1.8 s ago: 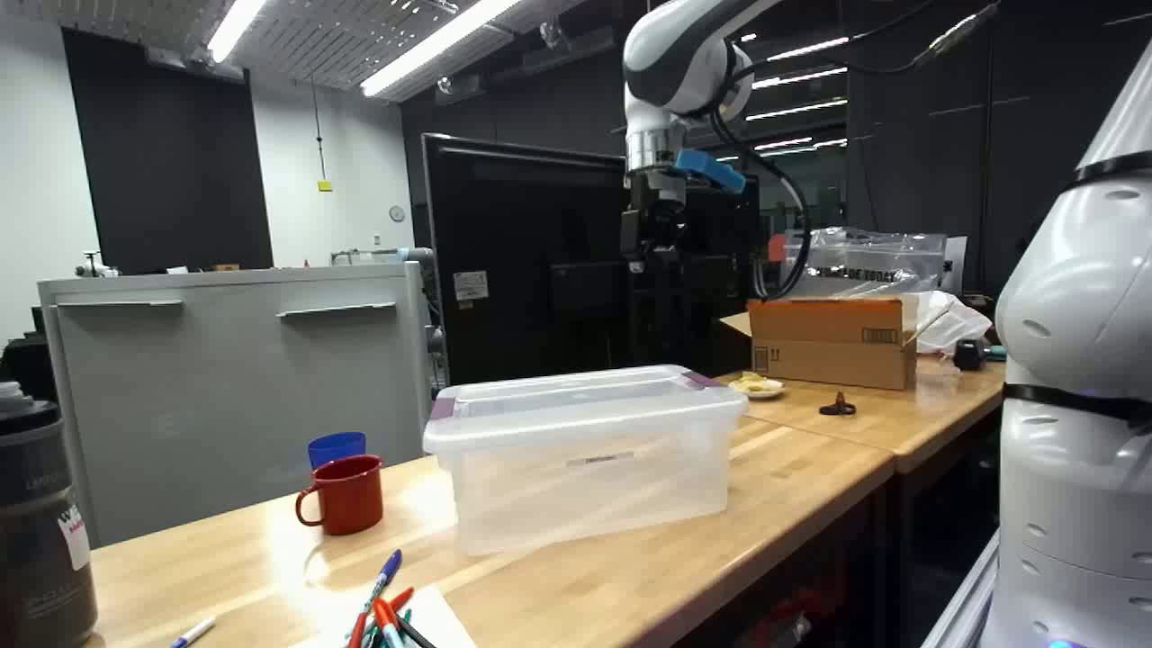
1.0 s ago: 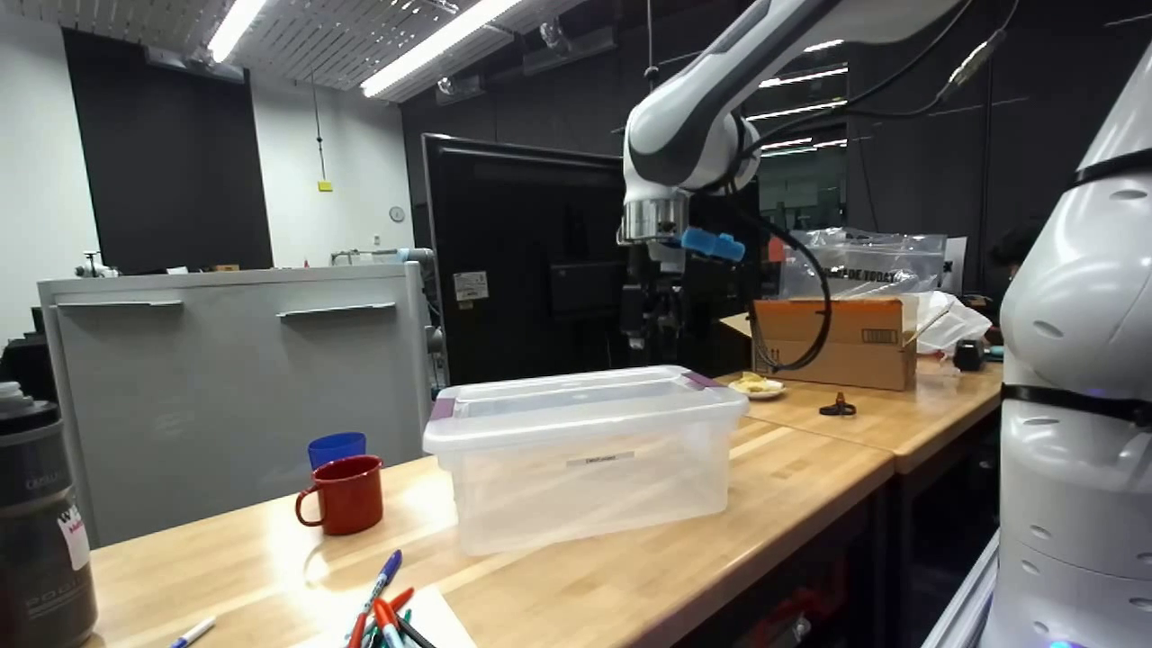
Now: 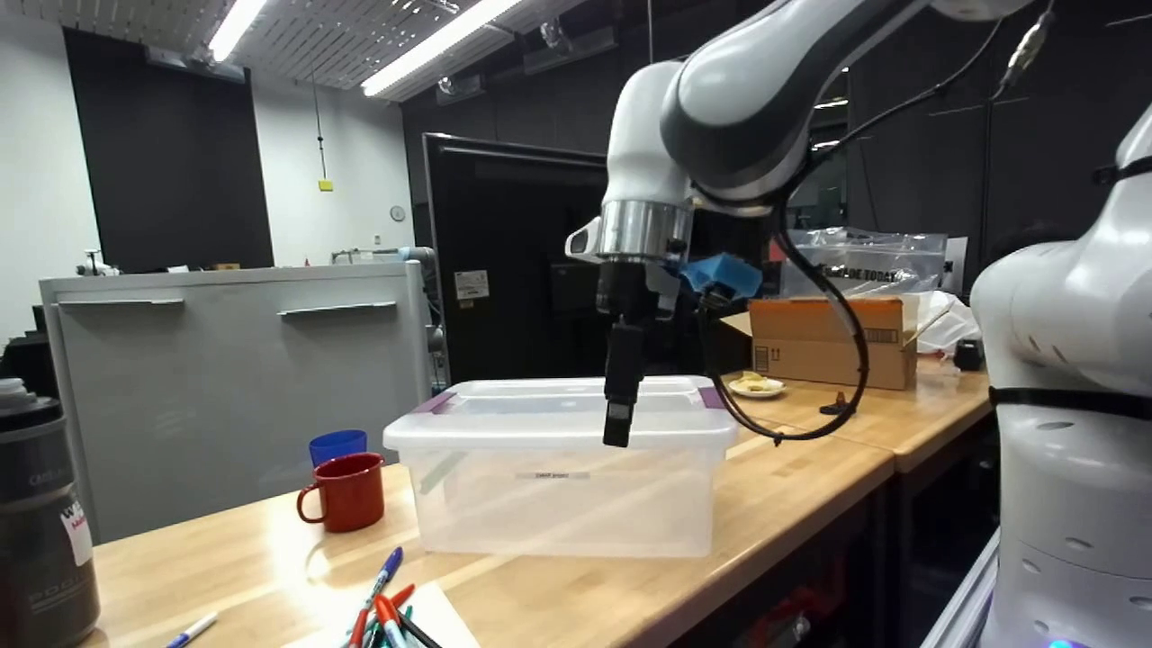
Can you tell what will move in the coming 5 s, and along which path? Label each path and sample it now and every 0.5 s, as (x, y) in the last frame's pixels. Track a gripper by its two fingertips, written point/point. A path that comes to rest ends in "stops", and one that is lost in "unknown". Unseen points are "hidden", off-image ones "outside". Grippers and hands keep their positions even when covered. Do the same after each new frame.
gripper: (620, 429)/(615, 449) (580, 415)/(568, 415) (554, 477)/(506, 487) (585, 580)/(543, 632) outside outside stops

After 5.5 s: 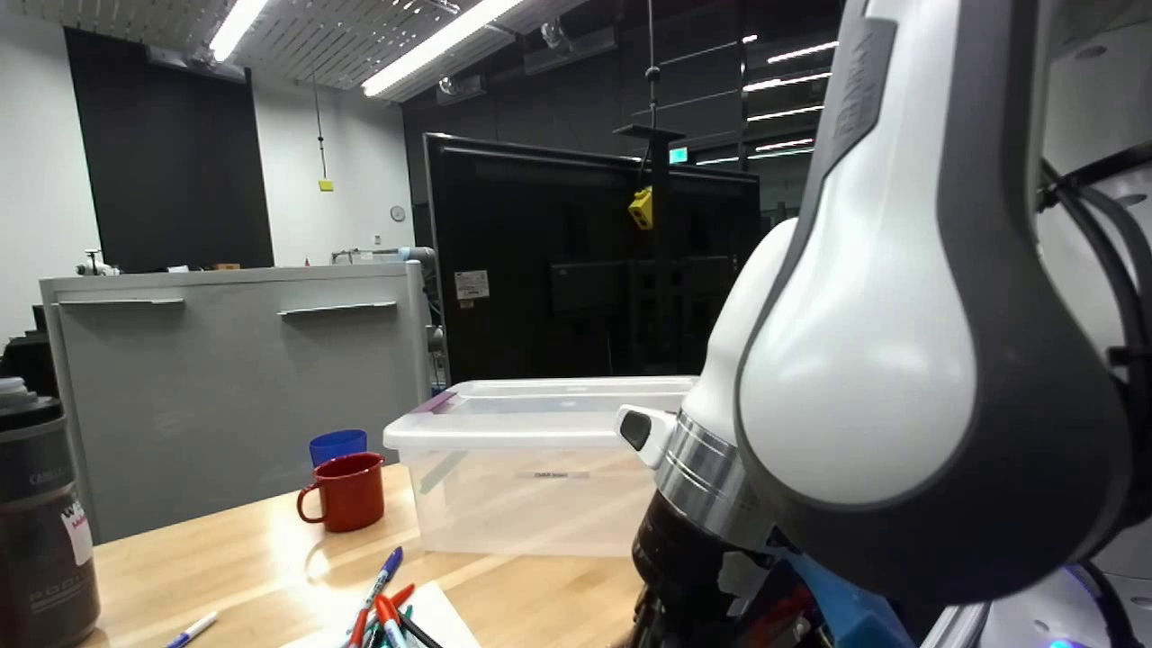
gripper: outside (594, 633)/outside (575, 591)/(513, 643) (544, 552)/(474, 588) (553, 491)/(489, 504) (564, 484)/(505, 499) (545, 478)/(483, 492) (492, 466)/(425, 483) (491, 468)/(423, 485) (485, 465)/(416, 481) (428, 459)/(342, 457)

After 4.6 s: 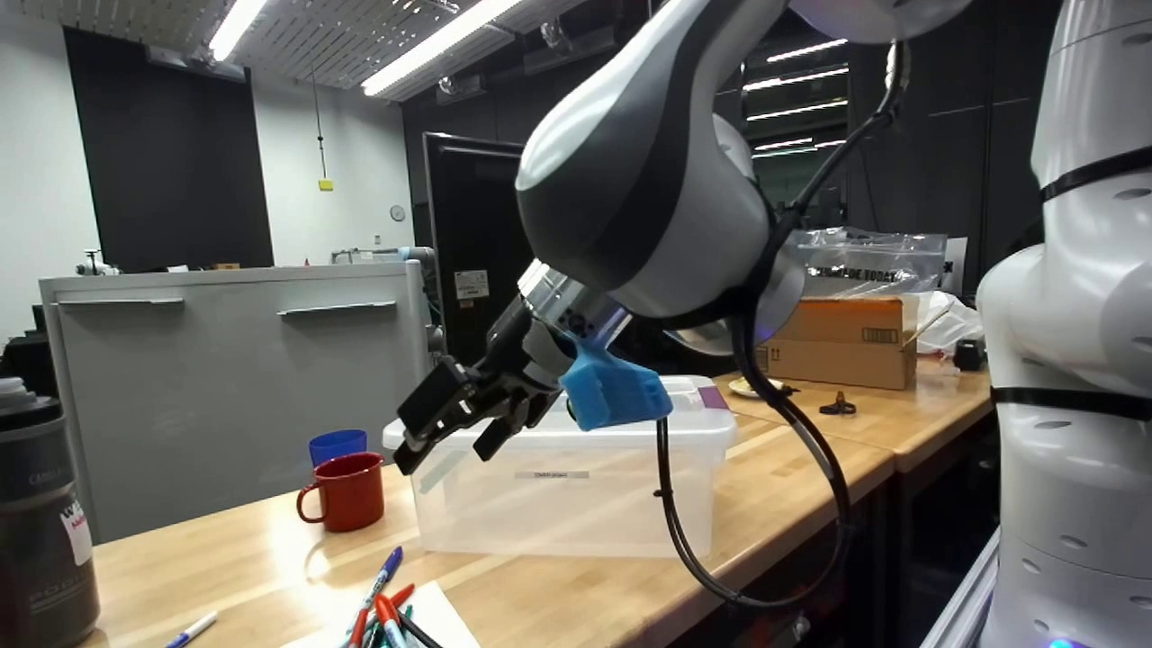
gripper: (476, 460)/(404, 473) (430, 472)/(343, 469) (443, 507)/(358, 505) (419, 496)/(323, 497) (382, 443)/(272, 448) (383, 451)/(280, 459) (382, 466)/(282, 477) (380, 484)/(279, 500) (403, 504)/(306, 520) (408, 525)/(308, 544) (417, 548)/(316, 567)

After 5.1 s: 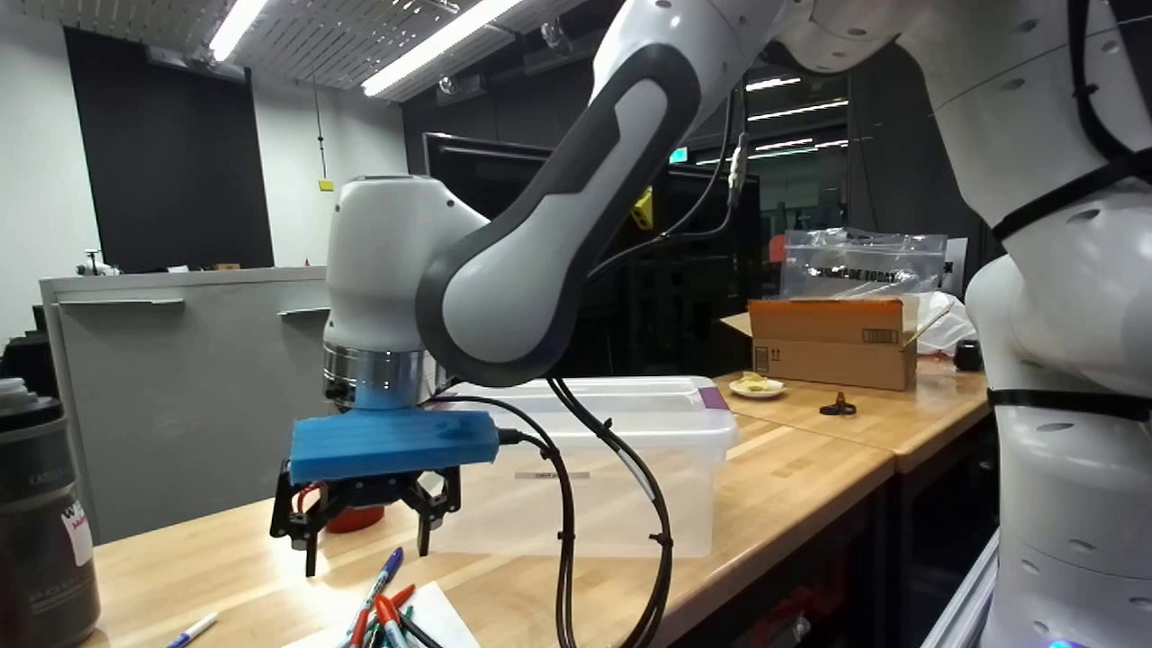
black pen: (423, 639) (423, 639) (423, 639) (423, 639) (423, 639) (423, 639) (423, 639) (435, 638) (474, 630) stops
gripper: (418, 552)/(317, 571) (423, 578)/(320, 594) (425, 586)/(322, 601) (427, 592)/(325, 608) (425, 600)/(325, 618) (425, 616)/(324, 642) (420, 627)/outside (428, 625)/outside (432, 622)/outside (432, 621)/outside (417, 623)/outside

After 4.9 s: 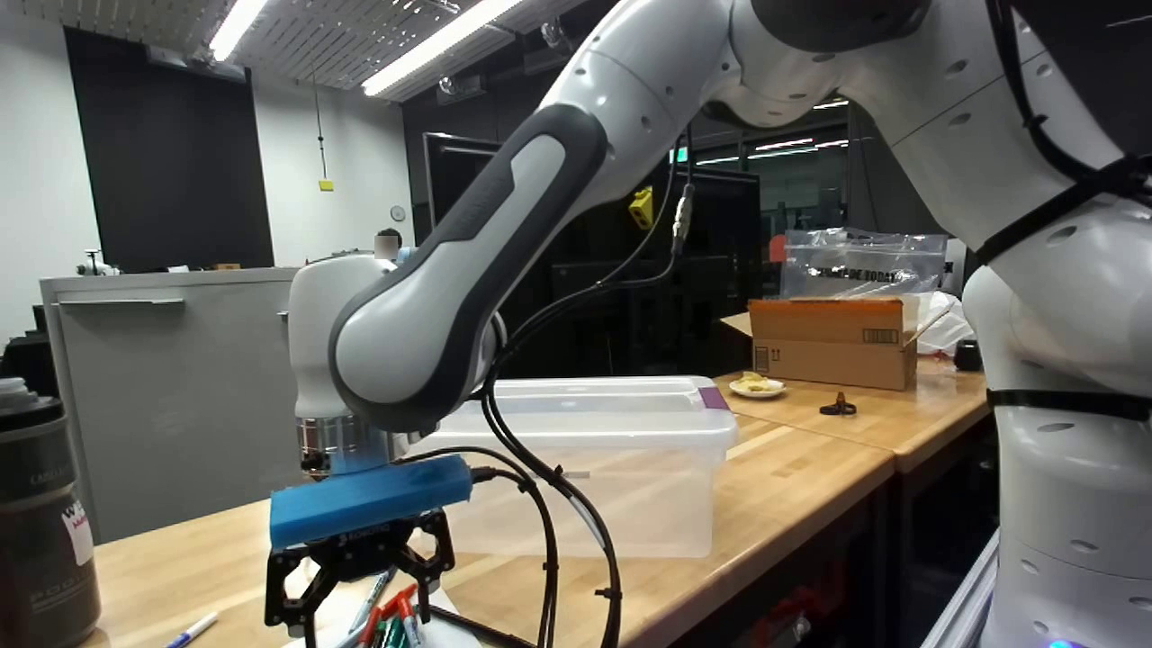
grey marker with red cap: (385, 614) (380, 617) (363, 619) (351, 620) (344, 614) (314, 582) (285, 512) (301, 454) (327, 425) (347, 399) (355, 362)
blue pen: (374, 594) (370, 595) (360, 586) (350, 579) (347, 574) stops
gripper: (422, 621)/outside (408, 628)/outside (370, 635)/outside (358, 629)/(342, 634) (354, 621)/(338, 626) (314, 583)/(297, 587) (277, 501)/(256, 504) (297, 445)/(279, 447) (326, 407)/(310, 408) (349, 376)/(335, 378) (362, 335)/(348, 336)

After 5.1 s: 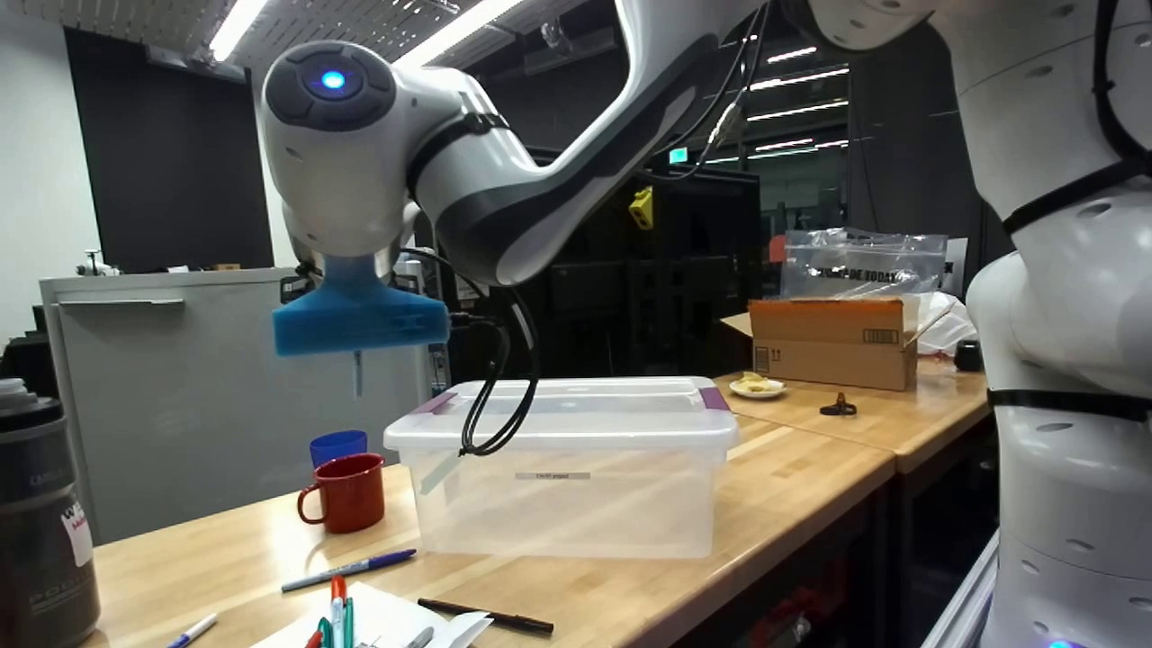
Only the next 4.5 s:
grey marker with red cap: (356, 351) (352, 336) (347, 320) (336, 308) (270, 324) (278, 304) (298, 301) (307, 323) (311, 333) (311, 333)
gripper: (361, 323)/(348, 324) (369, 292)/(356, 292) (372, 278)/(360, 278) (352, 275)/(340, 275) (242, 317)/(224, 316) (257, 283)/(239, 280) (300, 278)/(283, 275) (307, 303)/(290, 300) stops

